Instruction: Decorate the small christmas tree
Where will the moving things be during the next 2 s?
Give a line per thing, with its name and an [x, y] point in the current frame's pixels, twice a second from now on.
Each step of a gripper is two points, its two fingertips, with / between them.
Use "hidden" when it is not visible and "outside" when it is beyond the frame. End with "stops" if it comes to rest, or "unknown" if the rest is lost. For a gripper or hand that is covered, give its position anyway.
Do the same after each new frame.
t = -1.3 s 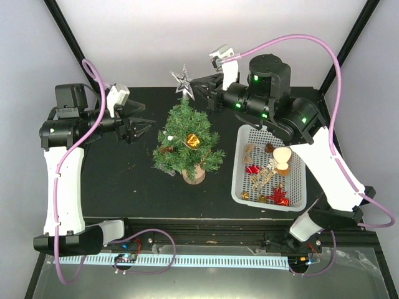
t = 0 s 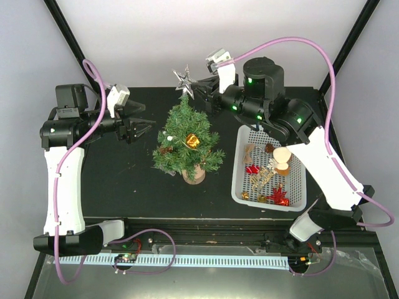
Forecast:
robot's left gripper: [145, 107]/[155, 124] [145, 107]/[155, 124] [136, 105]/[149, 122] [110, 119]/[132, 137] [112, 133]/[136, 154]
robot's right gripper: [192, 86]/[194, 85] [186, 94]/[202, 83] [198, 110]/[222, 93] [247, 150]/[272, 137] [269, 158]/[292, 150]

